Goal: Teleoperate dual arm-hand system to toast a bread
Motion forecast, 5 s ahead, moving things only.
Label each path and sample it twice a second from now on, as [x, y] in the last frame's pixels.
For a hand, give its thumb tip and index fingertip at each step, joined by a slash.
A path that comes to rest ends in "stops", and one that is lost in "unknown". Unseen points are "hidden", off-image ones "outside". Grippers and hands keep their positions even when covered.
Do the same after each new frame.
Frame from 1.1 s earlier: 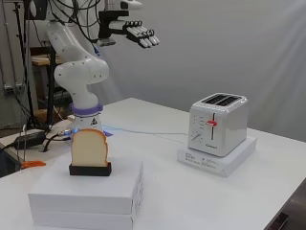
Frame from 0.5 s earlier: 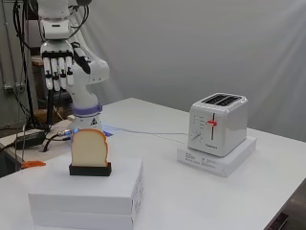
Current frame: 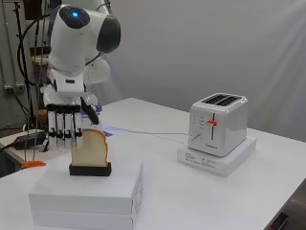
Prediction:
slice of bread: [89, 151] [89, 151] [89, 151] [104, 126] [154, 109] [204, 91] [229, 85] [228, 96] [228, 103] [228, 106] [228, 110]
red toaster lever: [212, 123] [212, 123] [212, 123] [212, 123] [212, 123] [212, 123] [212, 123] [212, 123] [212, 125] [212, 130] [212, 134]
five-fingered robot hand: [96, 123]/[79, 146] [105, 128]/[101, 152] [87, 145]/[83, 152] [101, 118]/[99, 123] [149, 102]/[152, 105] [197, 86]/[205, 87] [222, 80]/[233, 81] [222, 90]/[235, 93] [225, 95]/[239, 99] [227, 95]/[241, 99] [229, 95]/[243, 99]

